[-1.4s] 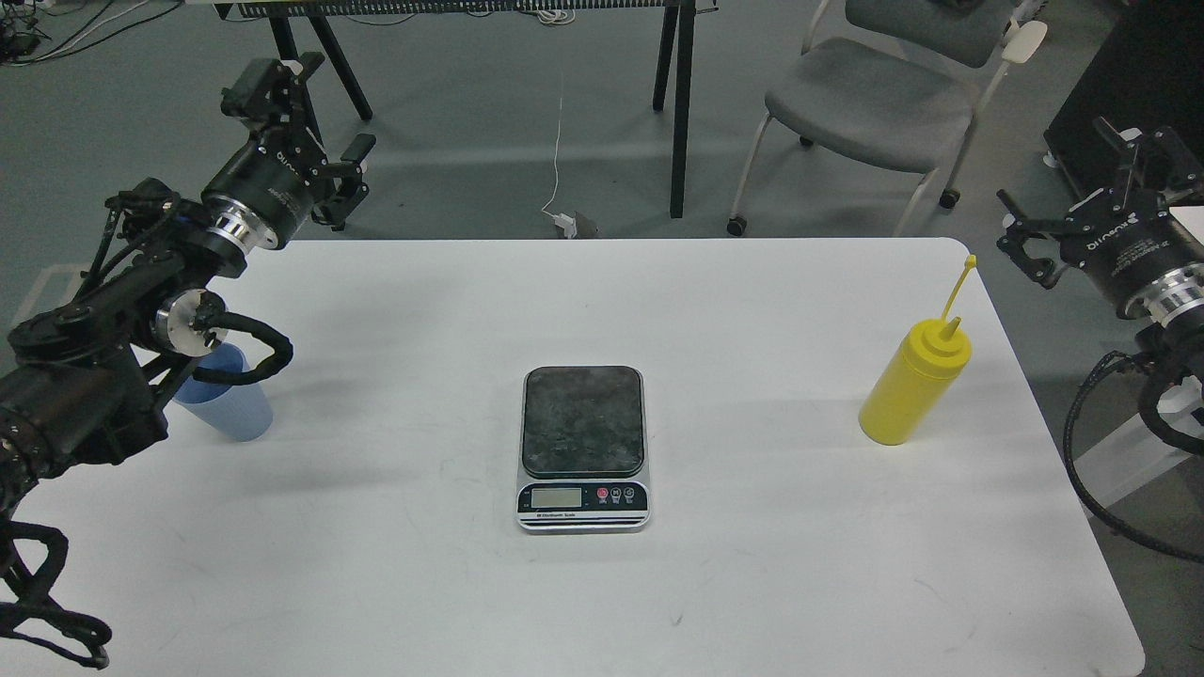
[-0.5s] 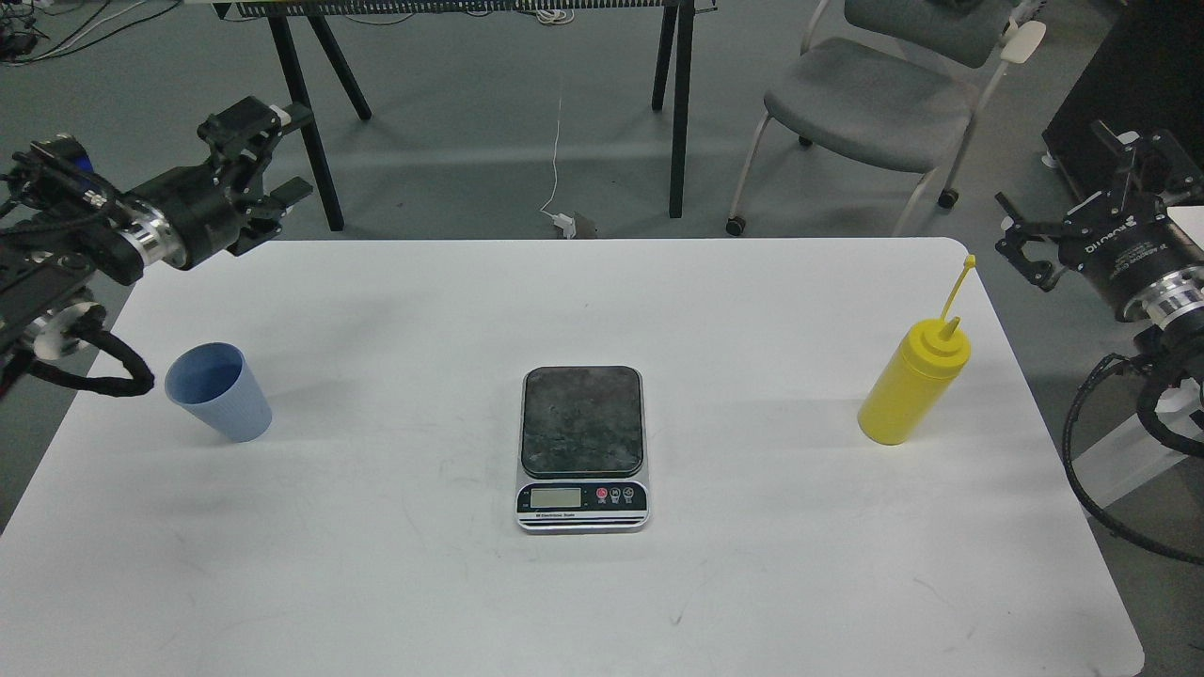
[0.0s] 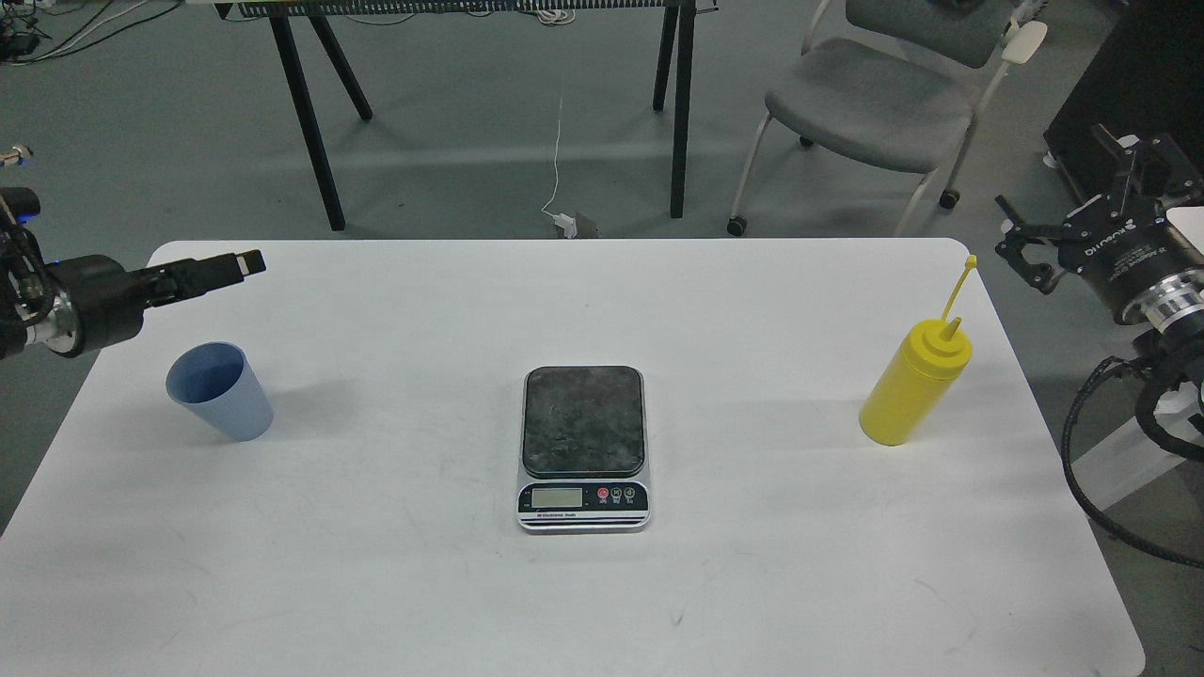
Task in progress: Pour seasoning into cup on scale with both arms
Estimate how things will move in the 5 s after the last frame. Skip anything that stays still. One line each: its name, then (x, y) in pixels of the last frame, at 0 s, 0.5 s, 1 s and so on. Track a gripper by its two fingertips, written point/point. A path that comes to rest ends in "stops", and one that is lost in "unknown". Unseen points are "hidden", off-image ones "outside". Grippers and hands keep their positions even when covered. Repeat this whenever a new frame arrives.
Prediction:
blue plastic cup: (220, 391) (221, 391) (222, 391) (201, 396) (205, 397) (221, 366) (345, 323) (479, 333) (553, 384) (586, 398) (583, 390)
robot's left gripper: (258, 265)/(201, 274) (205, 341)/(135, 339) (218, 363)/(149, 359) (198, 390)/(187, 389) (182, 393)/(182, 393) (175, 364)/(175, 364) (304, 303)/(304, 302) (477, 320)/(476, 318) (549, 359)/(549, 355) (586, 375)/(585, 370) (567, 368)/(566, 360)
robot's right gripper: (1096, 131)/(1007, 195) (1095, 133)/(1006, 196) (1093, 134)/(1003, 197) (1092, 135)/(1002, 198) (1084, 138)/(995, 201) (1082, 140)/(994, 202) (1083, 148)/(995, 209) (1087, 164)/(1000, 223) (1074, 176)/(988, 233) (1080, 193)/(994, 248) (1064, 202)/(979, 255)

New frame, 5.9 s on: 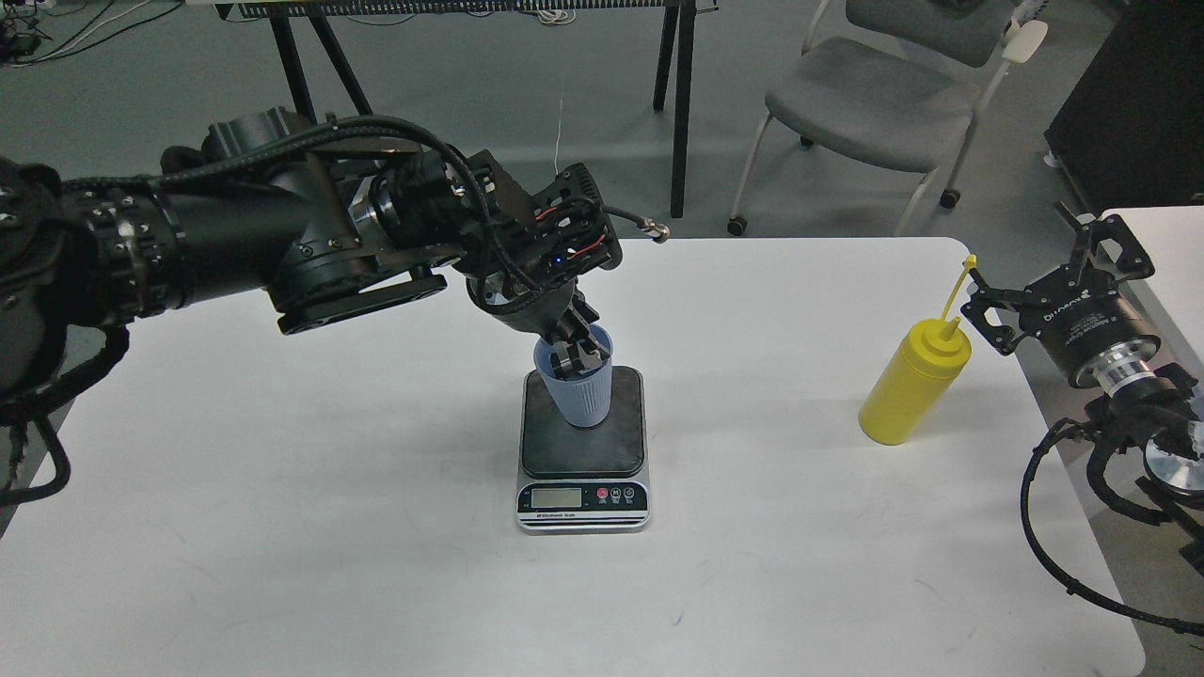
yellow squeeze bottle: (914, 380) (914, 380) (914, 380) (914, 380) (914, 380) (916, 378) (928, 364) (834, 264) (746, 180) (644, 191) (622, 191)
robot's left gripper: (596, 356)/(586, 320) (645, 290)/(613, 244) outside/(358, 8) (172, 82)/(221, 153) (176, 137)/(225, 203) (181, 141)/(229, 207) (178, 140)/(225, 206) (185, 139)/(232, 204) (201, 137)/(248, 202) stops
robot's right gripper: (1057, 208)/(973, 260) (1071, 212)/(984, 262) (1119, 313)/(1025, 341) (1056, 383)/(968, 406) (1000, 383)/(917, 403) (957, 363)/(878, 382) (943, 346)/(917, 352) (854, 229)/(838, 244) (706, 186)/(712, 196) (611, 219)/(623, 222) (586, 231)/(598, 233)

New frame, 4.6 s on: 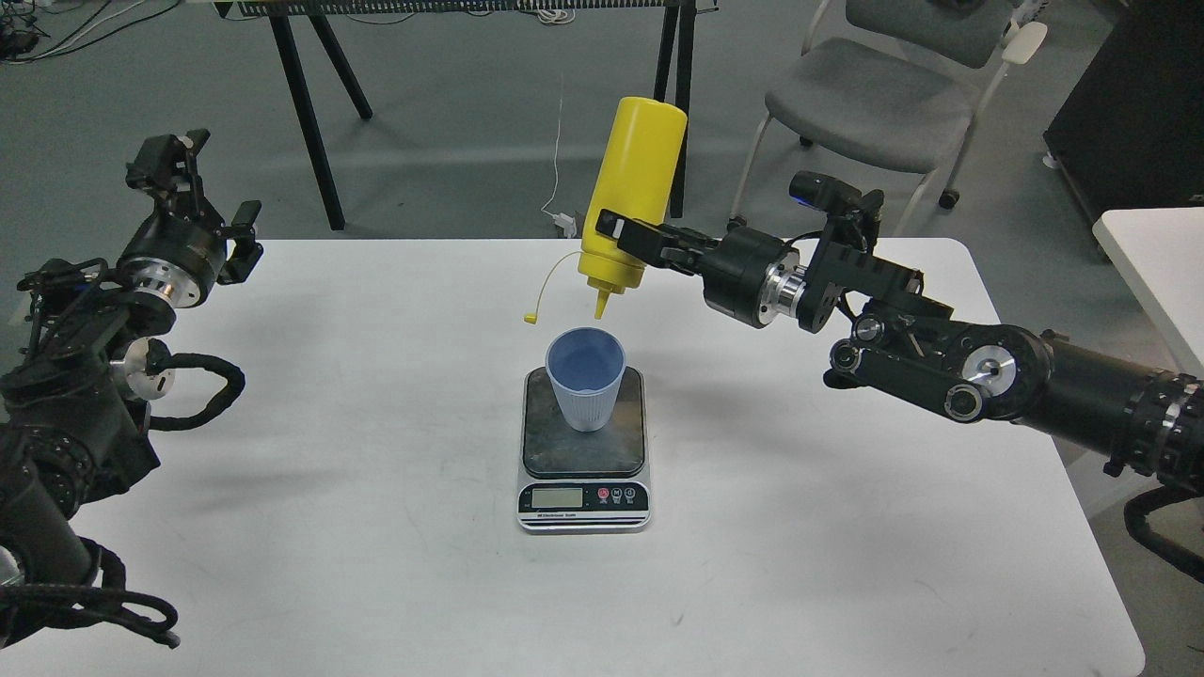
yellow squeeze bottle: (632, 196) (621, 190) (803, 134) (918, 226) (908, 307) (886, 334) (870, 350) (862, 362) (857, 372) stops
robot's left gripper: (203, 136)/(251, 201) (205, 136)/(252, 201) (207, 137)/(253, 202) (214, 136)/(260, 201) (212, 136)/(258, 201) (228, 138)/(273, 203) (228, 141)/(273, 205) (227, 138)/(272, 203) (227, 138)/(272, 203) stops
robot's right gripper: (603, 221)/(615, 223) (594, 217)/(605, 220) (795, 88)/(778, 108) (958, 214)/(933, 219) (918, 294)/(895, 293) (915, 310)/(893, 309) (882, 332)/(849, 332) (909, 348)/(830, 348) (901, 354)/(819, 355) (977, 409)/(887, 419) outside/(1190, 283)

